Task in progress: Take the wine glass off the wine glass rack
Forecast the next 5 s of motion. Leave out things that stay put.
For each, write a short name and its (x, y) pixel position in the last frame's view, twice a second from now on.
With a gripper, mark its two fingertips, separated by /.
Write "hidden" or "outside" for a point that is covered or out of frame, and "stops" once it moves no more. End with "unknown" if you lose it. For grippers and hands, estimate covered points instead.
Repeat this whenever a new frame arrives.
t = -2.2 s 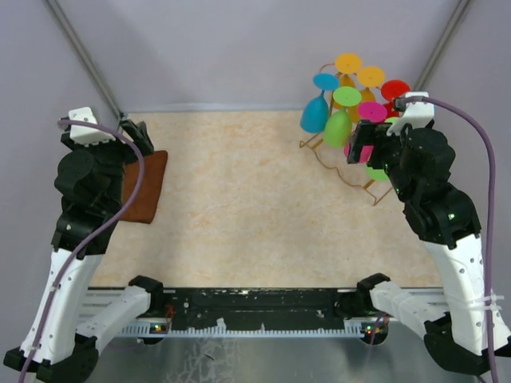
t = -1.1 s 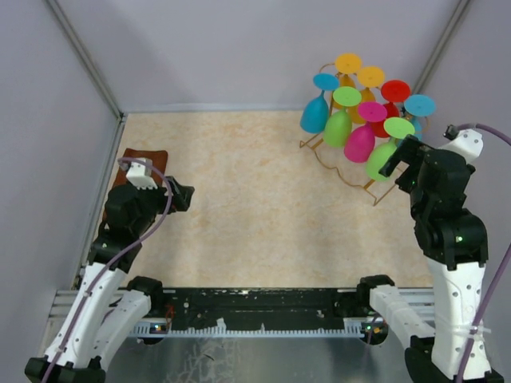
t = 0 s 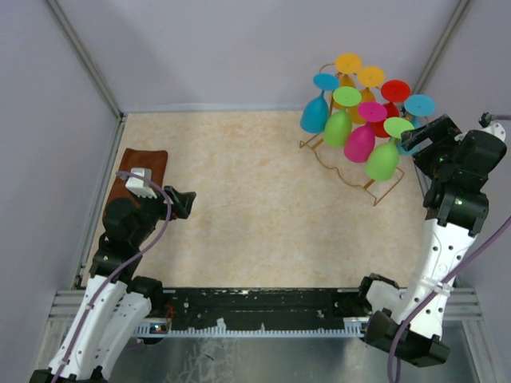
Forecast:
green plastic wine glass: (388, 151) (388, 151) (388, 151) (388, 151) (388, 150) (392, 150) (394, 150) (391, 148) (387, 148) (366, 146) (325, 177)
robot's right gripper: (405, 133)/(424, 153) (406, 129)/(416, 144) (407, 129)/(412, 140) (407, 126)/(410, 135) (406, 130)/(407, 134) (407, 130)/(408, 132) (405, 130)/(405, 130) (402, 130)/(402, 130) (395, 130)/(395, 131) (373, 135)/(373, 135) (339, 170)/(339, 169)

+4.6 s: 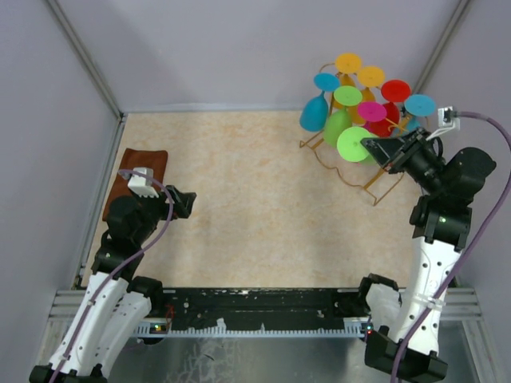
green plastic wine glass: (361, 145) (315, 186) (283, 214) (269, 220) (264, 220) (262, 221) (260, 219) (255, 220) (252, 227) (254, 238) (255, 247)
robot's left gripper: (170, 193)/(194, 193) (177, 193)/(200, 194) (209, 195)/(220, 201) (242, 222)/(245, 231) (253, 225)/(254, 227) (254, 229)/(254, 229) (250, 225)/(250, 225) (249, 225)/(249, 225) (233, 206)/(243, 222) (231, 203)/(247, 212) (249, 222)/(256, 234)
robot's right gripper: (364, 139)/(364, 139) (329, 181)/(329, 180) (274, 222)/(274, 222) (269, 219)/(270, 219) (266, 223)/(266, 223) (266, 231)/(267, 228) (265, 239)/(265, 235) (261, 235)/(261, 234) (261, 253)/(261, 253) (268, 268)/(268, 267) (270, 278)/(270, 277)

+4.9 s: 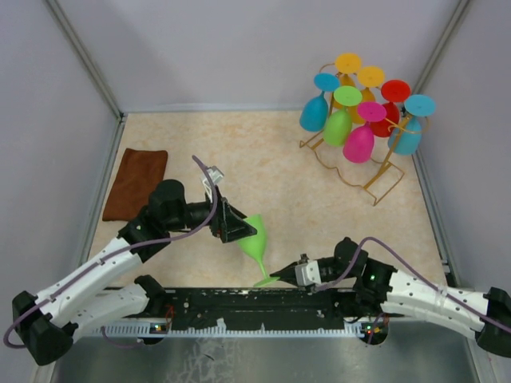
green plastic wine glass: (255, 247) (254, 250) (252, 253) (240, 231) (222, 205) (212, 189) (208, 180) (205, 174) stops
robot's left gripper: (247, 219)/(256, 230) (251, 235)/(252, 240) (249, 241)/(249, 241) (242, 228)/(242, 228) (218, 195)/(218, 195) (223, 173)/(223, 173) (212, 160)/(212, 160) (215, 164)/(215, 164) (209, 163)/(220, 164) (195, 152)/(221, 156) (180, 189)/(204, 196)
robot's right gripper: (269, 277)/(269, 276) (271, 281)/(271, 280) (271, 277)/(271, 276) (273, 278)/(272, 260) (274, 267)/(280, 238) (275, 251)/(287, 223) (277, 245)/(292, 219) (277, 245)/(291, 219) (277, 245)/(291, 219) (280, 238)/(297, 215) (291, 222)/(312, 208)

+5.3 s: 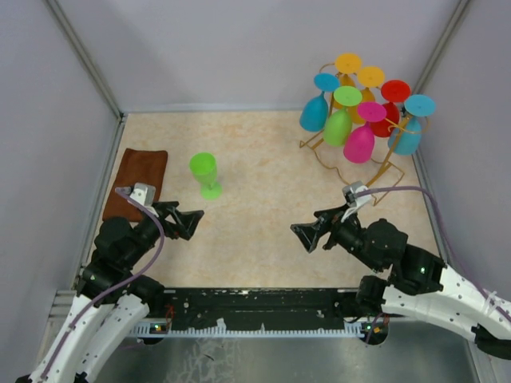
robot's right gripper: (292, 224)/(314, 212) (309, 193)/(337, 185) (329, 123)/(367, 120) (347, 101)/(378, 108) (367, 96)/(390, 107) (382, 107)/(397, 116) (377, 106)/(386, 113) (376, 106)/(383, 111) (380, 108)/(382, 111) (377, 108)/(379, 110) (377, 107)/(378, 108)

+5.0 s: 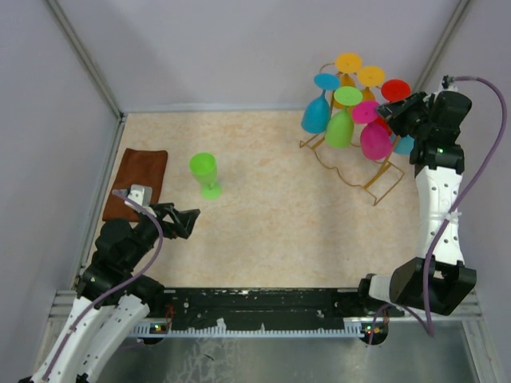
pink plastic wine glass: (372, 132) (369, 127) (368, 123) (366, 126) (365, 130) (343, 153) (315, 181) (287, 209) (279, 215) (275, 217) (269, 216)
robot's left gripper: (174, 204)/(198, 209) (174, 204)/(198, 209) (174, 204)/(198, 209) (174, 204)/(198, 209) (174, 204)/(198, 209) (174, 204)/(198, 209) (172, 203)/(196, 208) (175, 203)/(198, 210) (240, 215)/(246, 226) (261, 221)/(267, 228) (265, 223)/(265, 223)
robot's right gripper: (377, 107)/(378, 108) (375, 105)/(375, 106) (373, 101)/(374, 102) (371, 103)/(372, 104) (371, 108)/(371, 108) (366, 107)/(366, 108) (322, 151)/(322, 151) (290, 209)/(290, 209) (281, 215)/(281, 215) (279, 213)/(279, 213) (276, 216)/(276, 216)

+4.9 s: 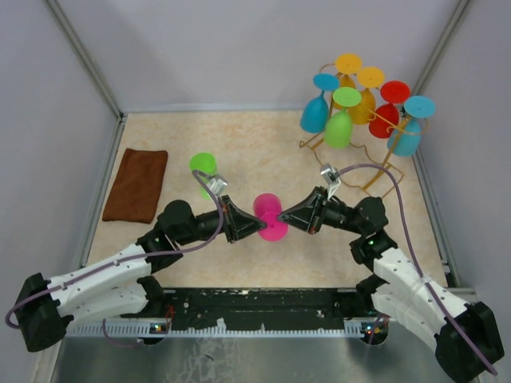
pink plastic wine glass: (270, 217) (262, 211) (258, 210) (256, 208) (255, 227) (254, 246) (254, 245) (254, 246) (250, 244) (246, 223) (239, 191)
robot's left gripper: (266, 223)/(266, 223) (258, 220)/(258, 220) (255, 220)/(255, 220) (246, 215)/(254, 225) (227, 198)/(246, 206) (232, 189)/(251, 194) (244, 203)/(253, 212) (250, 223)/(252, 231) (247, 235)/(247, 235) (242, 211)/(242, 211) (240, 181)/(240, 181)
robot's right gripper: (277, 216)/(277, 216) (265, 236)/(265, 232) (259, 232)/(260, 228) (255, 231)/(255, 230) (266, 265)/(266, 264) (267, 277)/(267, 276) (267, 275)/(267, 274) (267, 274)/(266, 273) (266, 274)/(265, 272) (266, 272)/(266, 245) (268, 257)/(277, 226)

